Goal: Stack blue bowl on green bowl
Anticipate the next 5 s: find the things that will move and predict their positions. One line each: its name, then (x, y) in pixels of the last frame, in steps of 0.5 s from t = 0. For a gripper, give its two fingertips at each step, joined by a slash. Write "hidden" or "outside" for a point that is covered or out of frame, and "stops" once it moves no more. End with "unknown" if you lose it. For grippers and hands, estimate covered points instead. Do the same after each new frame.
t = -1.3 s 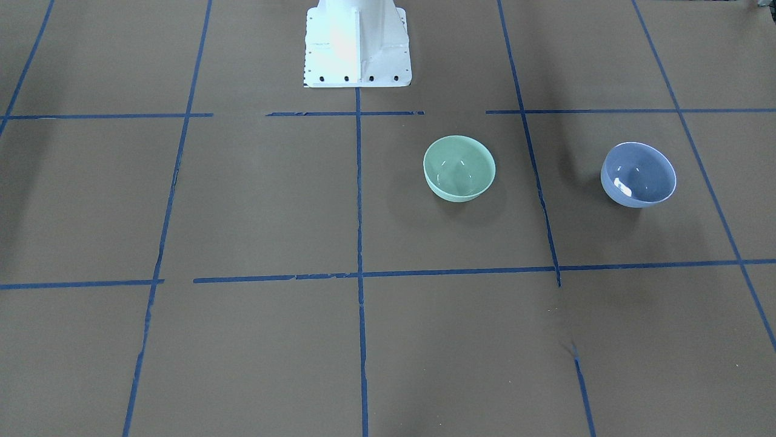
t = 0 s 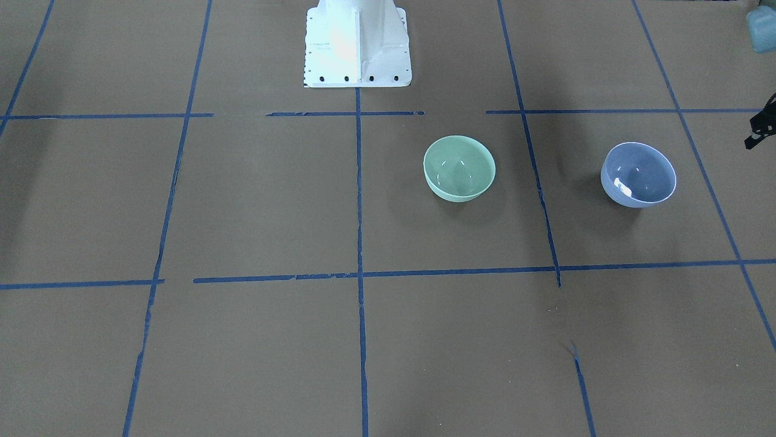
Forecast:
blue bowl: (638, 175) (638, 175) (638, 173) (639, 172) (639, 170) (589, 161) (535, 155) (480, 158) (466, 159) (457, 160) (455, 161)
robot's left gripper: outside/(749, 146) (723, 177)/(683, 174) (693, 180)/(658, 178) (675, 176)/(670, 176) (669, 172)/(668, 172) (648, 155)/(646, 155) (559, 150)/(558, 150) (510, 153)/(508, 153) (493, 151)/(491, 152) (485, 154)/(484, 154) (493, 151)/(478, 154)

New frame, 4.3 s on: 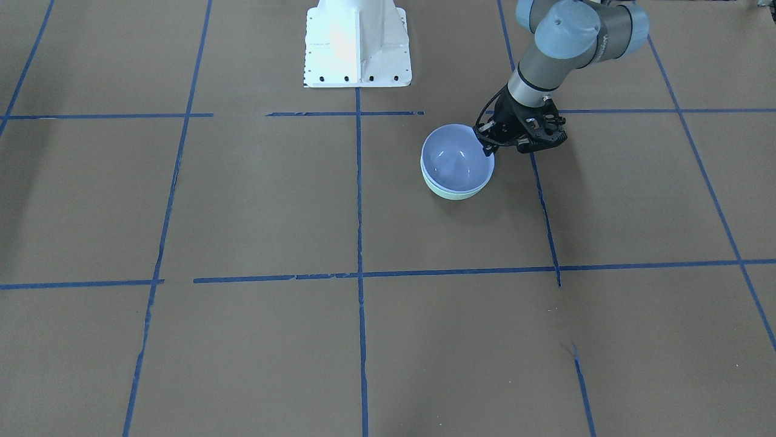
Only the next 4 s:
robot's left gripper: (487, 153)/(486, 153) (486, 153)/(481, 155) (526, 152)/(495, 157) (660, 165)/(614, 161) outside/(750, 135) outside/(761, 119) stops

